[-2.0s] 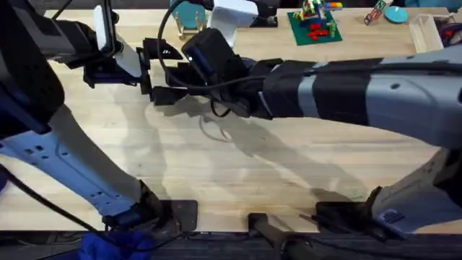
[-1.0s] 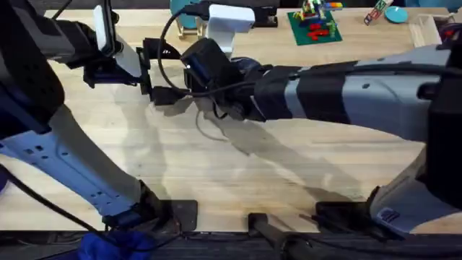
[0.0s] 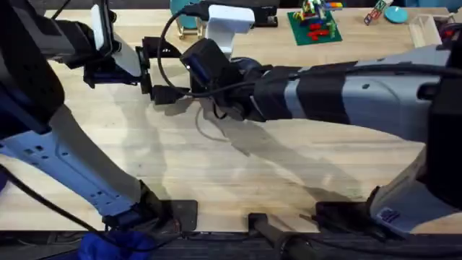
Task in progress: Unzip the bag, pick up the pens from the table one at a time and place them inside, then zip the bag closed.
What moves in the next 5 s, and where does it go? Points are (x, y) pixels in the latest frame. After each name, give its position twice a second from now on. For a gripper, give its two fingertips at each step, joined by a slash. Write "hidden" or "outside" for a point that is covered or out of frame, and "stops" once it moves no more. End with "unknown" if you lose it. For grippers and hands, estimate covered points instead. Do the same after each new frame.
robot's left gripper: (183, 57)/(189, 86) (183, 57)/(189, 86) (183, 57)/(189, 86) (183, 56)/(189, 85) (187, 52)/(193, 82) (205, 54)/(208, 84) (206, 57)/(209, 85) (207, 67)/(208, 74) (208, 71)/(208, 71) stops
robot's right gripper: (203, 74)/(203, 74) (202, 70)/(202, 70) (200, 61)/(200, 61) (200, 61)/(200, 61) (200, 61)/(200, 61) (200, 61)/(200, 61) (200, 61)/(200, 61) (200, 61)/(200, 61) (201, 61)/(201, 61) (206, 64)/(206, 64) (216, 66)/(216, 66)

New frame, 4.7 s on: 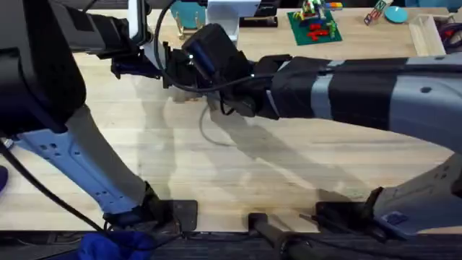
robot's left gripper: (208, 71)/(208, 71) (208, 71)/(208, 71) (208, 71)/(208, 71) (208, 71)/(208, 71) (208, 71)/(208, 71) (206, 57)/(209, 85) (193, 58)/(198, 85) (188, 59)/(193, 87) stops
robot's right gripper: (210, 65)/(210, 65) (223, 60)/(223, 60) (245, 56)/(245, 56) (254, 42)/(255, 42) (224, 46)/(263, 47) (213, 51)/(251, 50) (205, 57)/(244, 57) (191, 63)/(229, 73) (192, 71)/(226, 84) (188, 72)/(221, 86) (187, 67)/(219, 80)

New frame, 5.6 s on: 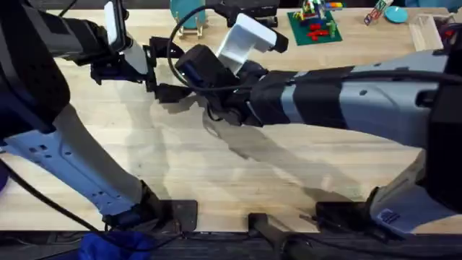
robot's left gripper: (188, 58)/(193, 86) (188, 58)/(193, 86) (188, 58)/(193, 86) (188, 56)/(194, 84) (197, 56)/(201, 85) (203, 56)/(206, 86) (205, 68)/(206, 73) stops
robot's right gripper: (201, 68)/(216, 74) (210, 71)/(210, 71) (210, 71)/(210, 71) (206, 62)/(206, 62) (206, 63)/(206, 63) (206, 63)/(206, 63) (206, 63)/(206, 63) (207, 64)/(207, 64) (219, 66)/(219, 66) (234, 65)/(234, 65) (246, 67)/(246, 67)

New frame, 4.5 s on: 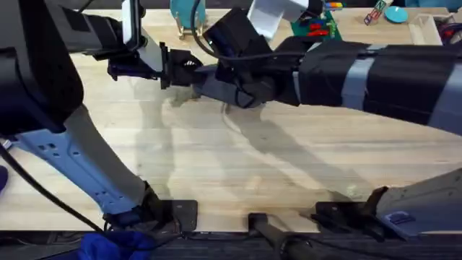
robot's left gripper: (206, 71)/(206, 71) (206, 70)/(206, 70) (207, 71)/(207, 71) (208, 71)/(208, 71) (208, 71)/(208, 71) (208, 71)/(208, 71) (208, 71)/(208, 71) (207, 61)/(209, 78) (206, 53)/(209, 82) (218, 46)/(216, 76) (232, 55)/(225, 84)
robot's right gripper: (234, 65)/(234, 65) (246, 67)/(246, 67) (260, 67)/(260, 67) (270, 67)/(270, 67) (288, 54)/(288, 54) (291, 58)/(291, 58) (272, 47)/(305, 61) (266, 48)/(298, 63) (268, 50)/(300, 65) (275, 51)/(306, 68) (277, 54)/(306, 72)

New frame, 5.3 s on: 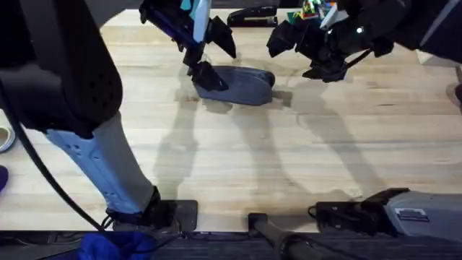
robot's left gripper: (236, 58)/(231, 85) (243, 59)/(237, 87) (242, 65)/(237, 90) (241, 72)/(239, 81) (240, 76)/(240, 76) stops
robot's right gripper: (276, 54)/(305, 72) (276, 54)/(305, 71) (276, 52)/(305, 70) (276, 51)/(305, 69) (273, 55)/(301, 73) (277, 61)/(302, 82) (297, 53)/(312, 78) (293, 61)/(300, 87) (275, 66)/(285, 88) (264, 66)/(275, 86) (261, 65)/(272, 85)

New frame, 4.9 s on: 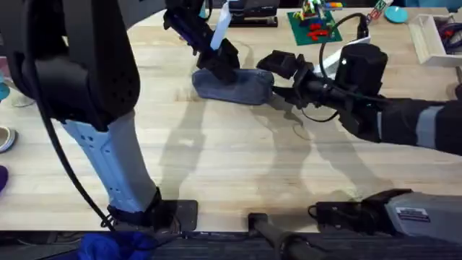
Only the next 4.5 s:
robot's right gripper: (261, 66)/(272, 86) (259, 60)/(269, 80) (259, 62)/(268, 78) (258, 57)/(266, 72) (251, 53)/(258, 68) (249, 59)/(256, 69) (244, 65)/(263, 70) (246, 57)/(283, 56) (253, 57)/(291, 61) (245, 73)/(282, 75)

